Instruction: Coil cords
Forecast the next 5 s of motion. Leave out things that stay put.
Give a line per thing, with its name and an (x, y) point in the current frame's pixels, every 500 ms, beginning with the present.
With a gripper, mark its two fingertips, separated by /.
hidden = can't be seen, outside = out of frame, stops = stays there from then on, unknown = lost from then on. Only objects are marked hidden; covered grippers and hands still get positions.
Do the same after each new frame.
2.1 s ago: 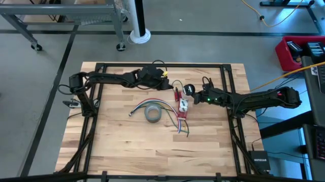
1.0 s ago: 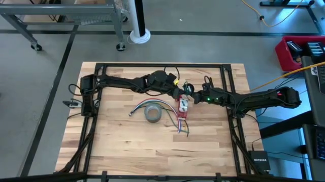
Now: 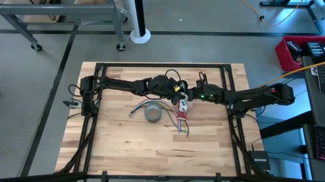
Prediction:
round black cord holder: (182, 86) (181, 87) (180, 88) (179, 89) (181, 93) (182, 95) stops
thin green cord: (183, 87) (182, 88) (181, 89) (180, 90) (180, 94) (180, 95) (178, 94) (176, 94) stops
robot's left gripper: (185, 97)/(185, 97) (185, 95)/(185, 95) (184, 98)/(184, 98) (181, 100)/(181, 100) (180, 102)/(180, 102) (179, 103)/(180, 104) (180, 102)/(180, 103) (175, 97)/(176, 98) (169, 92)/(169, 93) (170, 94)/(170, 95) (171, 94)/(172, 96)
robot's right gripper: (182, 90)/(182, 90) (181, 91)/(181, 91) (179, 90)/(179, 90) (178, 93)/(178, 93) (182, 97)/(182, 97) (182, 100)/(182, 99) stops

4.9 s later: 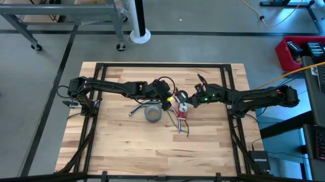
round black cord holder: (182, 96) (182, 97) (182, 96) (182, 96) (182, 97) (182, 97) (182, 97) (182, 97) (182, 97) (182, 90) (182, 85)
thin green cord: (175, 95) (175, 95) (174, 95) (173, 97) (171, 98) (170, 97) (178, 100) (186, 103) (188, 103) (188, 99) (187, 95)
robot's left gripper: (171, 93)/(172, 94) (172, 97)/(172, 98) (172, 93)/(172, 94) (171, 96)/(172, 97) (165, 99)/(166, 99) (163, 98)/(164, 99) (167, 97)/(167, 97) (170, 105)/(171, 105) (172, 105)/(172, 106) (172, 104)/(174, 106) (183, 100)/(185, 103)
robot's right gripper: (182, 101)/(182, 101) (182, 101)/(183, 101) (182, 101)/(182, 101) (182, 101)/(182, 101) (182, 101)/(182, 101) (182, 101)/(182, 101) (182, 101)/(182, 101) (182, 101)/(182, 101) (182, 101)/(182, 101) (182, 95)/(182, 95) (182, 88)/(182, 88)

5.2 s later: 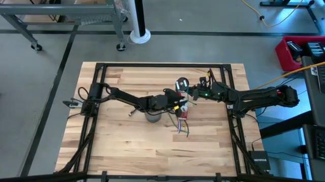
round black cord holder: (182, 84) (182, 83) (183, 82) (184, 81) (184, 81) (184, 82) (185, 87) (186, 92) (186, 95) (188, 93) (189, 90)
thin green cord: (187, 95) (187, 94) (187, 93) (187, 92) (186, 91) (185, 91) (183, 92) (180, 93) (177, 93) (177, 91) (177, 88)
robot's left gripper: (185, 98)/(187, 101) (189, 99)/(191, 103) (189, 98)/(191, 102) (189, 97)/(191, 101) (190, 98)/(191, 100) (190, 99)/(190, 99) (178, 100)/(178, 100) (170, 94)/(170, 94) (161, 87)/(161, 87) (170, 89)/(170, 89) (166, 87)/(166, 87)
robot's right gripper: (182, 88)/(182, 88) (182, 87)/(182, 87) (182, 86)/(182, 86) (182, 85)/(182, 85) (182, 84)/(182, 84) (182, 85)/(182, 85) (184, 90)/(184, 90) (186, 97)/(186, 97) (188, 100)/(188, 100) (189, 98)/(189, 98) (191, 94)/(191, 94)

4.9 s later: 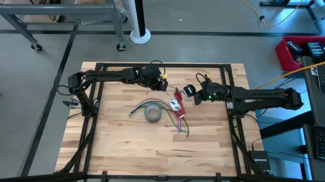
round black cord holder: (189, 90) (185, 89) (182, 84) (176, 83) (174, 84) (174, 85) (174, 86) (173, 89) (172, 92) stops
thin green cord: (177, 89) (176, 83) (176, 81) (174, 83) (173, 84) (173, 85) (172, 86) (171, 88) (171, 91) stops
robot's left gripper: (165, 89)/(165, 89) (171, 78)/(171, 78) (172, 82)/(172, 82) (176, 87)/(176, 87) (176, 91)/(176, 91) (173, 96)/(173, 96) (170, 94)/(170, 94) (165, 94)/(165, 94) (163, 92)/(163, 92) (163, 91)/(163, 91) (166, 91)/(166, 91)
robot's right gripper: (191, 95)/(191, 95) (189, 93)/(189, 93) (186, 87)/(186, 87) (180, 84)/(180, 84) (174, 86)/(174, 86) (172, 86)/(172, 86) (176, 88)/(176, 88) (175, 93)/(175, 93) (174, 95)/(174, 95) stops

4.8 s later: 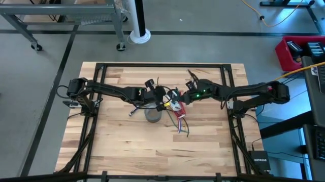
round black cord holder: (173, 95) (175, 89) (173, 88) (170, 87) (170, 85) (171, 84) (171, 82) (172, 81) (171, 81) (169, 82) (167, 84)
thin green cord: (171, 93) (174, 89) (172, 90) (169, 92) (169, 92) (171, 91) (172, 90) (173, 90) (172, 90) (168, 89) (164, 89)
robot's left gripper: (163, 92)/(163, 92) (168, 87)/(168, 87) (167, 82)/(167, 82) (166, 81)/(166, 81) (166, 82)/(166, 82) (166, 87)/(166, 87) (144, 89)/(144, 89) (133, 95)/(133, 95) (134, 97)/(134, 97) (134, 98)/(134, 98) (132, 102)/(132, 102)
robot's right gripper: (174, 99)/(175, 99) (176, 94)/(176, 94) (174, 90)/(174, 90) (170, 89)/(170, 89) (168, 90)/(168, 90) (173, 85)/(173, 85) stops

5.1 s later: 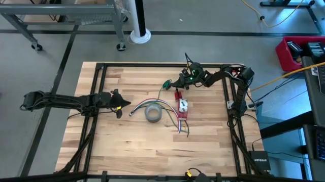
robot's left gripper: (131, 103)/(131, 103) (129, 105)/(129, 105) (129, 105)/(129, 105) (129, 105)/(129, 105) (129, 105)/(129, 105) (129, 105)/(129, 105) (129, 105)/(129, 105) (129, 105)/(129, 105) (129, 105)/(129, 105) (130, 102)/(130, 102) (126, 95)/(126, 95)
robot's right gripper: (171, 85)/(172, 86) (172, 86)/(172, 87) (177, 84)/(179, 83) (188, 91)/(188, 90) (195, 100)/(195, 98) (199, 103)/(199, 101) stops

